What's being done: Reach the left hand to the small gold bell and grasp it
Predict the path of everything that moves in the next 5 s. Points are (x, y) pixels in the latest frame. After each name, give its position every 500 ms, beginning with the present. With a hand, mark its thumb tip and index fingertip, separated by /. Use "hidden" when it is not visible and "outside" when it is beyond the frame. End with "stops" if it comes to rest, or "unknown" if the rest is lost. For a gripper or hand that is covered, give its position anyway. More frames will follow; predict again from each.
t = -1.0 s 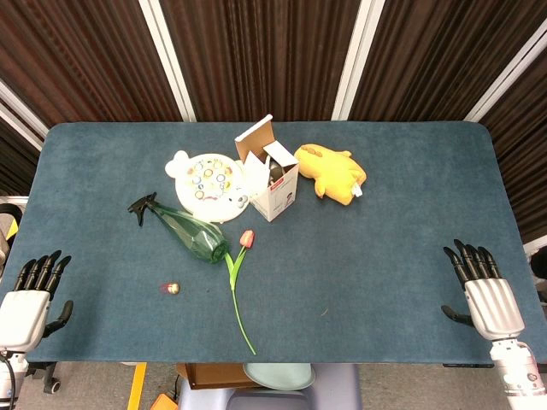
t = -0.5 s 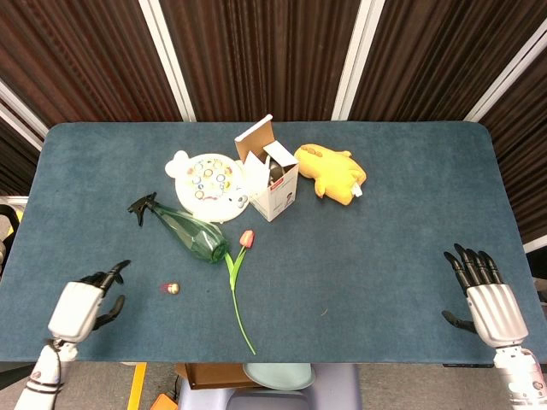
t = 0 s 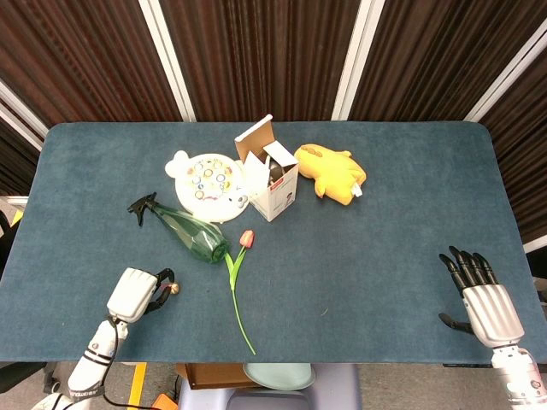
small gold bell with red string: (172, 288) (172, 288) (172, 288) (172, 288) (173, 288) (173, 288) (173, 288) (164, 276) (162, 276) (169, 282) (173, 287)
left robot hand: (169, 288)/(173, 281) (170, 290)/(175, 280) (169, 289)/(173, 281) (170, 289)/(174, 282) (171, 289)/(172, 284) (171, 289)/(172, 285) (171, 289)/(172, 285) (161, 278)/(162, 274) (159, 277)/(160, 273) (165, 282)/(166, 279) (170, 287)/(171, 284)

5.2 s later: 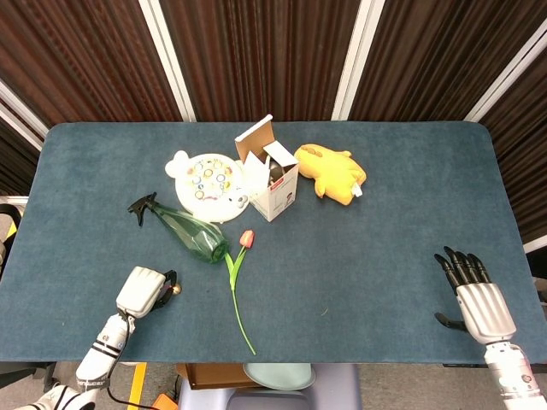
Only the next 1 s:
left robot hand: (172, 289)/(173, 285) (166, 293)/(175, 271) (107, 304)/(106, 264)

